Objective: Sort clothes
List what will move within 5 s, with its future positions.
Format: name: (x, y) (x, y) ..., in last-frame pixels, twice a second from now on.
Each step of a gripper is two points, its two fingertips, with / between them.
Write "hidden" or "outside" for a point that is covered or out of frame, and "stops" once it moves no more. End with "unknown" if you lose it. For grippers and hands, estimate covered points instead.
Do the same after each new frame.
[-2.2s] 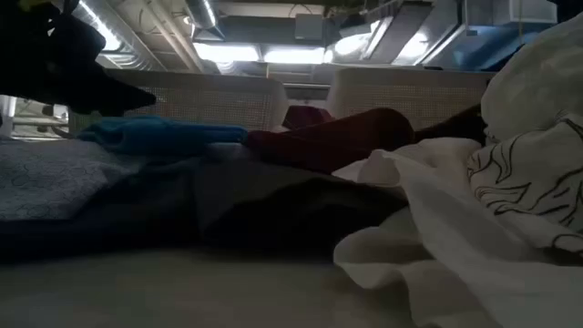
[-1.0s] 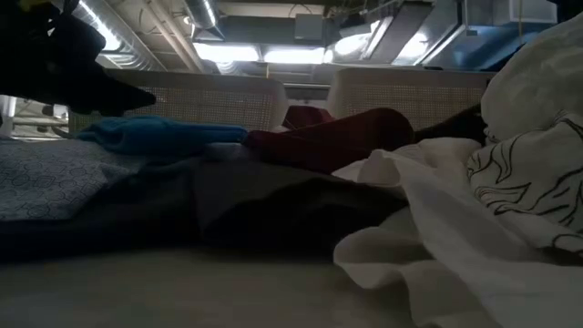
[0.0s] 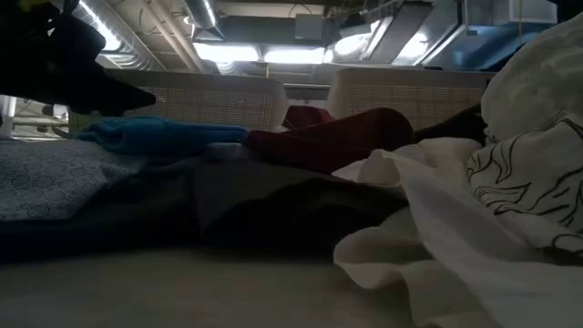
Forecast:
robot's left gripper: (154, 101)/(154, 101) (154, 101)/(154, 101) (154, 101)/(154, 101) (154, 101)/(154, 101) (158, 76)/(158, 76) (156, 41)/(156, 41) outside outside outside outside outside
robot's right gripper: (453, 126)/(453, 125) (453, 126)/(453, 125) (453, 126)/(453, 125) (453, 126)/(453, 125) (453, 126)/(452, 125) (456, 110)/(456, 109) (476, 10)/(475, 10) outside outside outside outside

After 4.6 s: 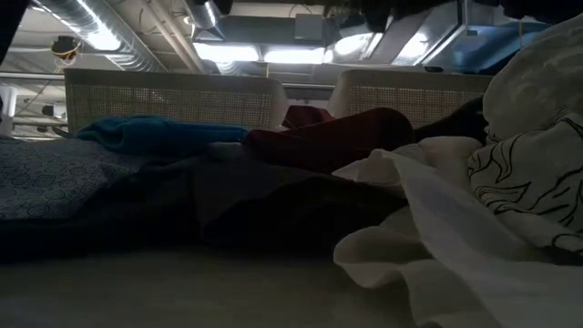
plain white garment: (545, 91) (542, 99) (540, 107) (537, 115) (536, 117) (527, 93) (490, 82) (445, 71) (371, 59) (298, 48) (235, 40)
white shirt with black print: (481, 224) (481, 225) (481, 225) (481, 226) (481, 226) (478, 222) (481, 208) (483, 195) (483, 190) (483, 186) (483, 182)
robot's left gripper: outside outside (547, 24)/outside (533, 110)/(581, 104) (539, 102)/(550, 104) (535, 22)/(536, 23) outside outside outside outside outside

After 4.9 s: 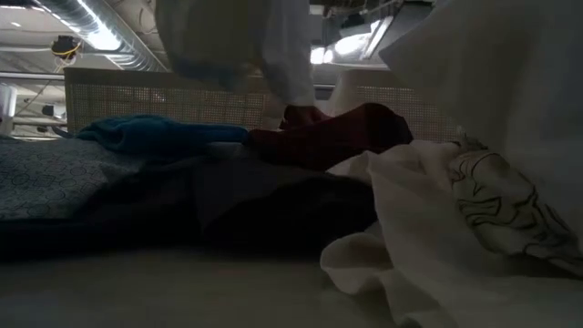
plain white garment: (239, 38) (222, 46) (205, 53) (198, 83) (202, 104) hidden hidden hidden hidden hidden hidden
robot's left gripper: outside outside outside outside (211, 83)/(212, 83) (212, 108)/(212, 108) (209, 120)/(216, 120) (210, 91)/(221, 89) (256, 33)/(264, 22) outside (389, 14)/outside

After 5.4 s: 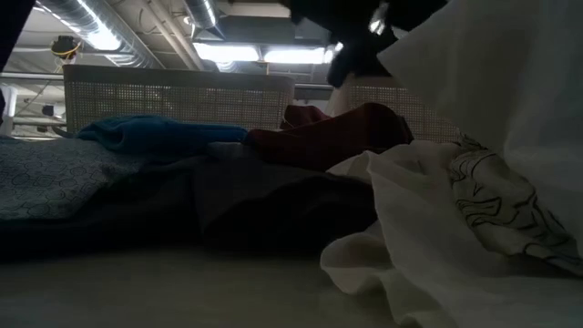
white shirt with black print: (483, 182) (481, 184) (478, 187) (478, 200) (475, 183) (468, 172) (462, 166) (455, 159) (450, 153) (439, 147) (412, 134)
robot's left gripper: (439, 71)/(464, 45) (490, 109)/(524, 81) (493, 183)/(520, 178) (500, 166)/(501, 166) (491, 50)/(492, 50) (469, 1)/(469, 1) outside outside outside outside outside

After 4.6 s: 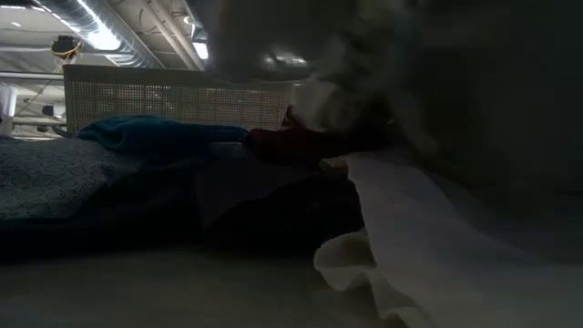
white shirt with black print: (437, 146) (406, 131) (375, 117) (325, 100) (271, 83) (216, 65) (200, 71) (196, 81) (195, 88) stops
robot's left gripper: outside outside outside outside outside outside outside (213, 26)/(214, 27) (209, 94)/(209, 94) (202, 109)/(207, 110) (210, 50)/(220, 46)
robot's right gripper: outside outside outside outside outside outside outside (418, 1)/(418, 1) (418, 0)/(418, 0) outside outside

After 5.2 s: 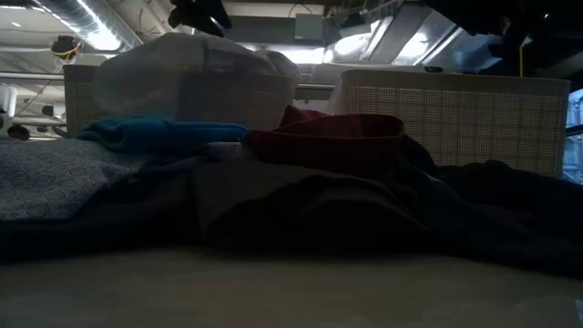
white shirt with black print: (193, 87) (193, 87) (193, 89) (195, 92) (192, 100) (189, 109) hidden hidden hidden hidden hidden
robot's left gripper: (222, 36)/(229, 28) (219, 29)/(219, 16) (206, 59)/(205, 55) (209, 54)/(209, 54) (214, 37)/(214, 37) (207, 87)/(207, 87) (202, 150)/(202, 150) (189, 171)/(192, 174) (202, 110)/(210, 112) (209, 33)/(214, 27) (195, 63)/(200, 57)

